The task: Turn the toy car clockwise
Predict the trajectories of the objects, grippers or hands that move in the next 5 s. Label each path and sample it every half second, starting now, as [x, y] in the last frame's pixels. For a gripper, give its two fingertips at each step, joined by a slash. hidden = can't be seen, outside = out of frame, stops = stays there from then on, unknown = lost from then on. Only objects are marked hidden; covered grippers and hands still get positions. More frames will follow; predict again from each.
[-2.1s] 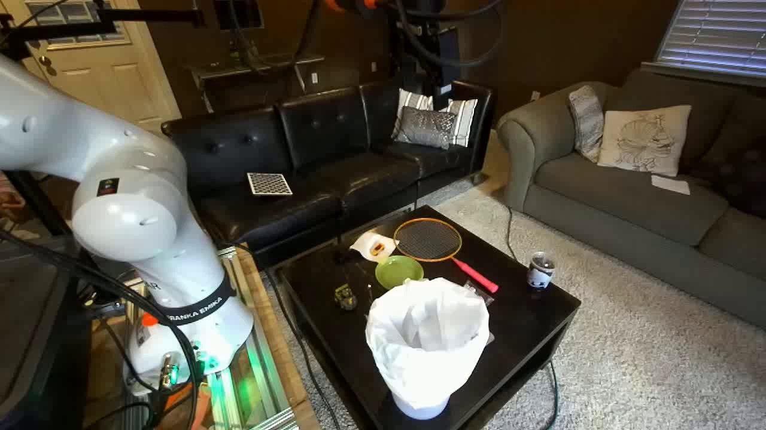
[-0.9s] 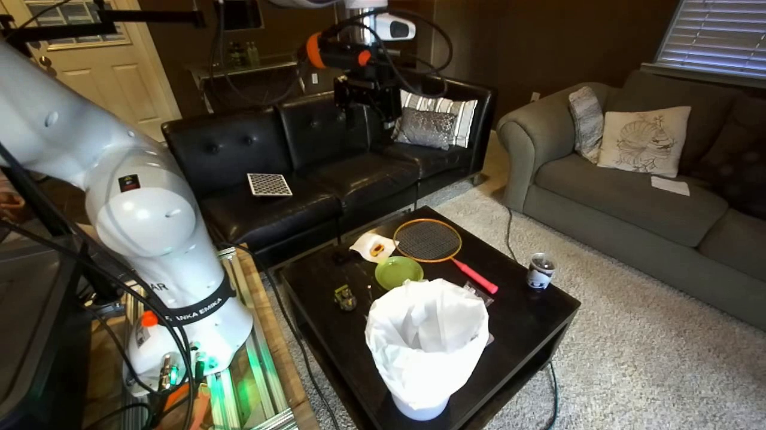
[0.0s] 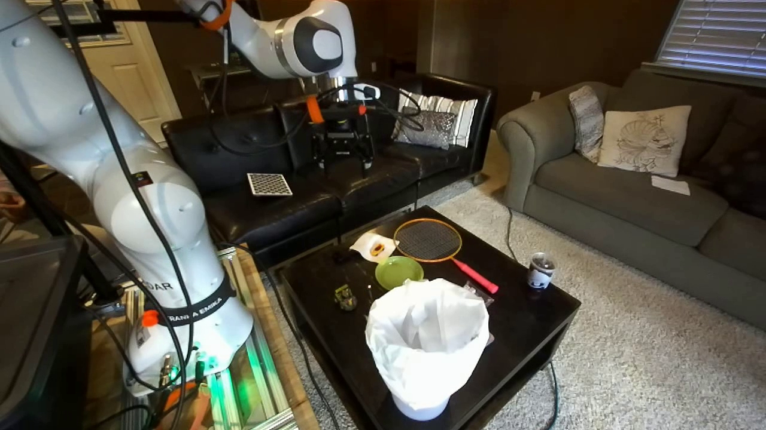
gripper: [367, 177]/[333, 177] [365, 182]/[331, 183] [343, 203]/[313, 207] [335, 219]/[307, 222] [335, 222]/[307, 225] [339, 234]/[312, 239] [344, 252]/[319, 257] [344, 266]/[319, 271] [346, 270]/[322, 274] [351, 282]/[326, 285] [351, 288]/[327, 291]

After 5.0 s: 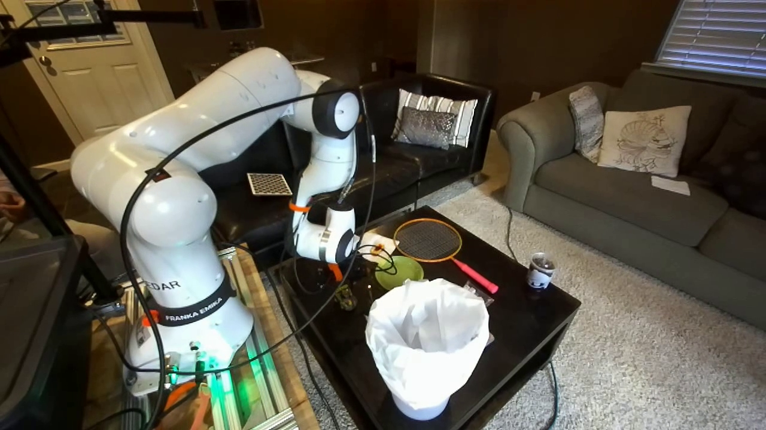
gripper: [351, 288]/[327, 291] [353, 290]/[329, 293] [357, 294]/[333, 298] [359, 296]/[335, 299] [355, 297]/[339, 300] [354, 296]/[338, 298] [355, 299]/[339, 296] [351, 299]/[337, 292] [352, 305]/[340, 294] stops

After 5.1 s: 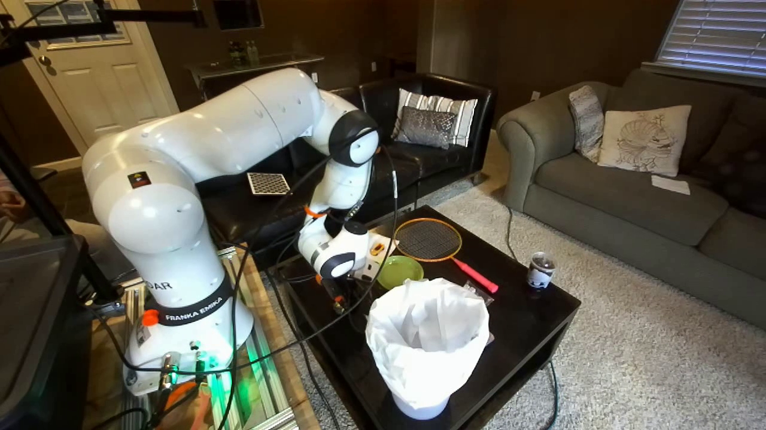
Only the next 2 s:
gripper: [351, 310]/[343, 297] [351, 311]/[342, 298] [352, 313]/[342, 297] [355, 305]/[342, 289] [357, 291]/[341, 279]

